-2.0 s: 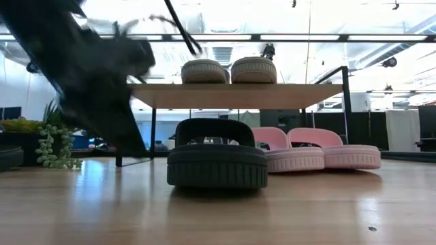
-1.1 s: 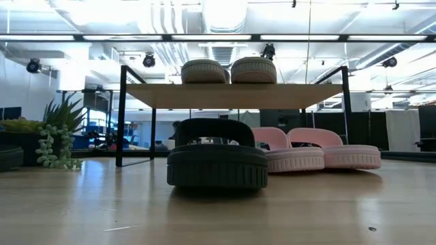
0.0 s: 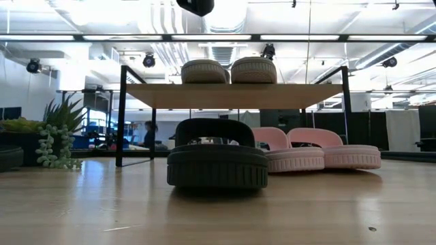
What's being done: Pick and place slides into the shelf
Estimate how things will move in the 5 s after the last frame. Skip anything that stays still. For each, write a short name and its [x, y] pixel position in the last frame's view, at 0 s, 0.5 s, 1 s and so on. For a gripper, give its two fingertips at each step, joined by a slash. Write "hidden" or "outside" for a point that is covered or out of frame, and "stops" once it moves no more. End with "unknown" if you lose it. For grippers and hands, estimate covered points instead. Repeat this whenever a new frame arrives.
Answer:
black slide sandal: [10, 158] [10, 158] [5, 157] [7, 159] [8, 159] [8, 159] [8, 159] [19, 158] [33, 157] stops

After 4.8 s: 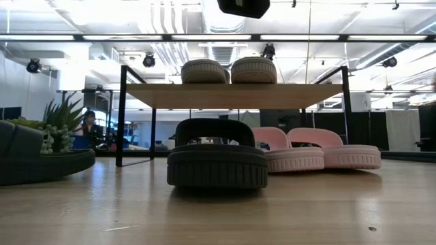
black slide sandal: [33, 157] [33, 157] [42, 151] [65, 155] [67, 155] [68, 156] [69, 156] [83, 155] [100, 154] stops
robot's left gripper: outside outside outside outside outside outside outside outside [45, 173]/[45, 173] outside outside
robot's right gripper: outside outside outside outside outside outside outside outside [243, 3]/[244, 6] [287, 14]/[289, 18] [272, 104]/[275, 107]

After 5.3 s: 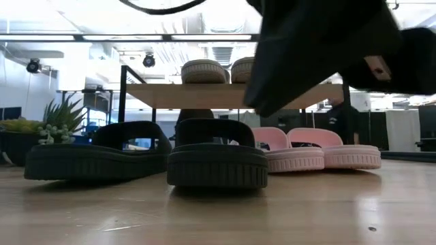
black slide sandal: [99, 154] [99, 154] [99, 154] [99, 154] [99, 154] [112, 153] [130, 151] [142, 150] stops
black slide sandal: [217, 154] [216, 154] [210, 154] [198, 153] [196, 152] [196, 152] [195, 151] [199, 150] stops
pink slide sandal: [279, 151] [279, 151] [279, 151] [279, 151] [279, 151] [279, 151] [273, 151] [268, 150] stops
robot's left gripper: outside outside outside outside outside [25, 148]/[25, 148] [88, 156]/[88, 156] [84, 158]/[84, 158] [87, 144]/[87, 144] [89, 115]/[89, 115] [110, 121]/[110, 121]
robot's right gripper: [255, 107]/[258, 110] [256, 150]/[259, 153] [238, 177]/[241, 179] [201, 158]/[203, 160] [202, 159]/[205, 160] [201, 151]/[204, 152] [195, 147]/[197, 148] [203, 151]/[205, 152] [204, 144]/[206, 145] [184, 86]/[187, 88] [201, 17]/[204, 19]

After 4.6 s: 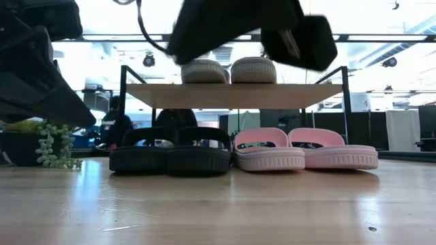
robot's left gripper: [89, 117]/[89, 117] [116, 123]/[116, 123] [126, 150]/[126, 150] [133, 164]/[133, 164] [129, 168]/[129, 168] [113, 109]/[113, 109] [42, 66]/[42, 66] [38, 60]/[38, 60] [43, 63]/[43, 63] [43, 68]/[43, 68] [42, 74]/[42, 74]
robot's right gripper: [177, 62]/[180, 65] [231, 13]/[233, 15] [293, 7]/[295, 9] [320, 17]/[322, 18] [328, 18]/[330, 19] [320, 58]/[323, 59] [244, 132]/[247, 133] [193, 145]/[195, 146] [187, 156]/[189, 156] [181, 127]/[183, 128] [283, 151]/[285, 151]

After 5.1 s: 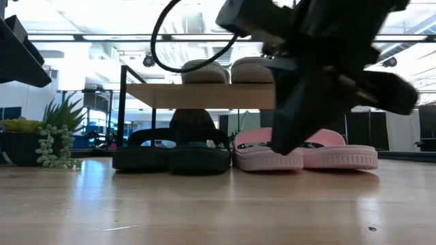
robot's left gripper: [42, 76]/[42, 76] [63, 93]/[63, 93] [116, 127]/[116, 127] [126, 150]/[126, 150] [124, 151]/[124, 151] [125, 149]/[125, 149] [77, 101]/[77, 101] outside outside outside outside
robot's right gripper: [279, 151]/[281, 152] [195, 117]/[197, 119] [197, 119]/[199, 120] [209, 122]/[211, 124] [217, 125]/[219, 126] [215, 124]/[217, 126] [198, 127]/[200, 128] [212, 153]/[214, 153] [192, 171]/[194, 172] [191, 163]/[193, 164] [191, 163]/[193, 163]

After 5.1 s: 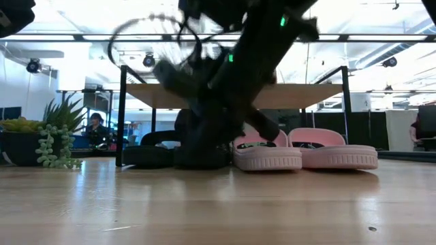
pink slide sandal: [267, 150] [267, 150] [266, 150] [260, 149] stops
pink slide sandal: [330, 150] [330, 150] [330, 150] [330, 150] [330, 150] [324, 150] [318, 149] [312, 149] [310, 149] stops
robot's left gripper: outside outside outside outside outside outside outside outside outside [50, 6]/[50, 6] outside
robot's right gripper: [189, 159]/[191, 160] [232, 153]/[234, 154] [279, 156]/[281, 157] [262, 155]/[264, 155] [257, 146]/[259, 146] [372, 142]/[374, 142] [367, 157]/[369, 157] [334, 155]/[336, 154] [327, 154]/[329, 154] [396, 79]/[398, 80] outside

